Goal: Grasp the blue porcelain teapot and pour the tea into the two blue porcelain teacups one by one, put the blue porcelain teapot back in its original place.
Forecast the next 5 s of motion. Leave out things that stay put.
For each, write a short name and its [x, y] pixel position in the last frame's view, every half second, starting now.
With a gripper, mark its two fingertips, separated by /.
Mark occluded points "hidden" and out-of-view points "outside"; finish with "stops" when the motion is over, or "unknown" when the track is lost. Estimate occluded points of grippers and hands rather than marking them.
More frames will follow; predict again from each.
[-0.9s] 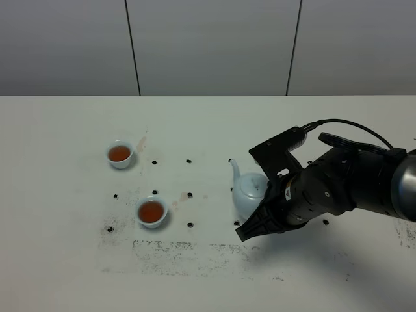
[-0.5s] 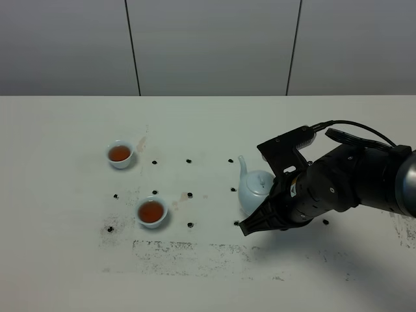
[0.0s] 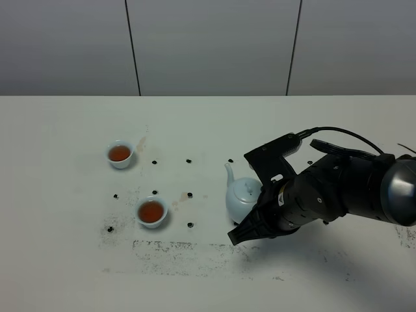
black robot gripper: [260, 225]/[267, 220] [257, 229]/[264, 224] [257, 230]/[264, 226] [258, 232]/[265, 227] [255, 233]/[270, 225] [286, 191]/[306, 184] [347, 169]/[368, 162] outside outside outside outside

